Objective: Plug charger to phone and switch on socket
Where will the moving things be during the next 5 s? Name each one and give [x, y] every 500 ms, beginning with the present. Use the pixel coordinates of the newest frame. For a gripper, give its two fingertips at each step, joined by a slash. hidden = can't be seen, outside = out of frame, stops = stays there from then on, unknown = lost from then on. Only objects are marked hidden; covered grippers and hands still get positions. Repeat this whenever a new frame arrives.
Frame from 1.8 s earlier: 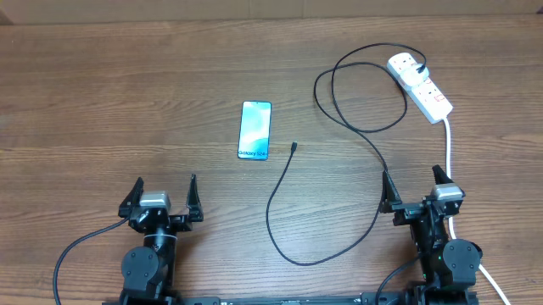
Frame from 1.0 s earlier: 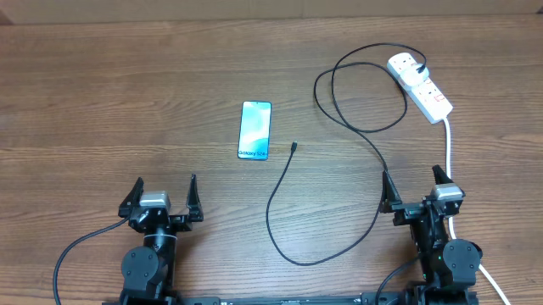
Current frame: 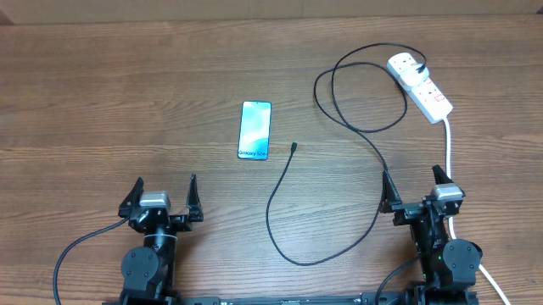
robot's left gripper: [143, 179]/[190, 177] [143, 179]/[190, 177] [146, 177]/[192, 177] [153, 163]/[204, 176] [145, 152]/[199, 166] [174, 127]/[222, 144] [181, 122]/[226, 126] [214, 144]/[258, 146] [213, 148]/[258, 145] [222, 165]/[264, 161] [245, 163]/[286, 165]

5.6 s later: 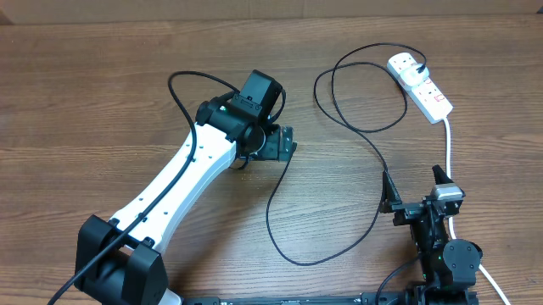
robot's left gripper: [241, 147]/[283, 148] [238, 130]/[280, 127] [238, 139]/[277, 137] [238, 138]/[277, 136] [237, 141]/[276, 140] [230, 131]/[268, 127] [234, 125]/[272, 123] [232, 124]/[270, 123] [232, 123]/[270, 121] [235, 116]/[273, 113] [234, 128]/[271, 127]

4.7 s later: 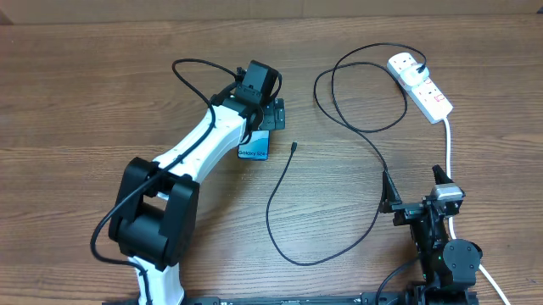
blue-screen smartphone: [255, 130] [255, 130] [255, 130] [255, 130] [254, 133] [254, 137] [253, 141] [256, 132] [276, 125] [272, 114] [274, 112]
robot's left gripper: [235, 118]/[273, 115] [233, 133]/[269, 131] [233, 137]/[268, 137] [236, 135]/[267, 135] [238, 133]/[267, 134] [239, 133]/[265, 134] [238, 137]/[263, 137] [242, 136]/[266, 134] [266, 134]/[284, 119] [267, 124]/[276, 98] [269, 121]/[277, 95]

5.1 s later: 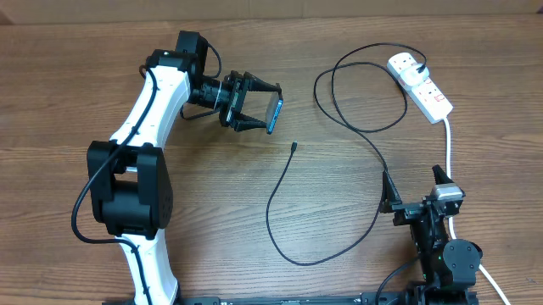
robot's left gripper: [269, 121]/[277, 95] [270, 121]/[278, 94] [270, 120]/[278, 94] [268, 121]/[276, 95] [275, 128]/[286, 103] stops
robot's right gripper: [388, 172]/[434, 167] [358, 213]/[385, 174] [373, 163]/[402, 139] [302, 138]/[332, 134] [282, 115]/[327, 127] [277, 120]/[315, 134] [280, 122]/[306, 132] [283, 120]/[298, 126] [285, 120]/[294, 123] [287, 121]/[291, 122] [288, 121]/[288, 122]

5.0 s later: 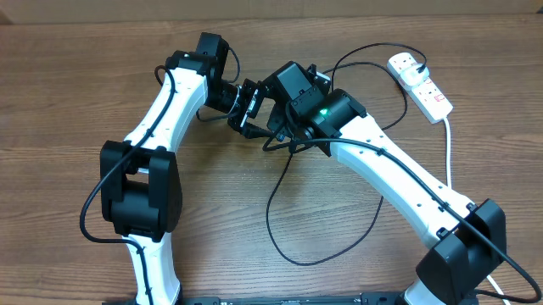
blue-screen smartphone: hidden hidden hidden [264, 97] [261, 102] [259, 104] [258, 102] [256, 100] [254, 101] [232, 101] [225, 101]
robot's left gripper: [276, 133]/[288, 106] [265, 124]/[283, 88] [238, 111]/[248, 83] [252, 109]/[258, 85] [253, 106]/[256, 88] [254, 105]/[256, 90] [255, 103]/[256, 91] [256, 98]/[256, 96] [255, 99]/[255, 98] [219, 98]/[219, 98] [220, 99]/[220, 99]
robot's right gripper: [288, 121]/[288, 122] [290, 121]/[290, 121] [305, 95]/[305, 95] [279, 104]/[279, 104] [275, 107]/[275, 107] [272, 107]/[272, 107] [269, 105]/[269, 105] [268, 102]/[268, 103] [254, 96]/[259, 127] [254, 98]/[280, 131] [279, 120]/[314, 137]

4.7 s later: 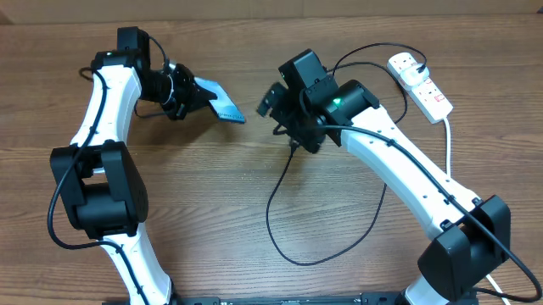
blue-screen smartphone: [219, 100] [226, 101] [226, 103] [232, 103] [232, 103] [232, 103] [232, 103] [232, 103] [232, 103] [233, 103] [238, 101]
robot's left gripper: [214, 99]/[214, 99] [220, 100]/[220, 100] [222, 101]/[222, 101] [226, 102]/[226, 102] [227, 102]/[227, 102] [227, 102]/[227, 102] [227, 102]/[227, 102] [227, 103]/[227, 103] [227, 103]/[227, 103] [227, 103]/[227, 103] [233, 100]/[233, 100]
robot's right gripper: [265, 112]/[300, 136] [290, 136]/[310, 145] [288, 154]/[301, 159] [293, 152]/[306, 156] [290, 149]/[304, 153] [282, 149]/[295, 151] [289, 148]/[301, 150] [292, 149]/[298, 150] [292, 151]/[299, 152] [292, 152]/[296, 153] [293, 154]/[293, 154]

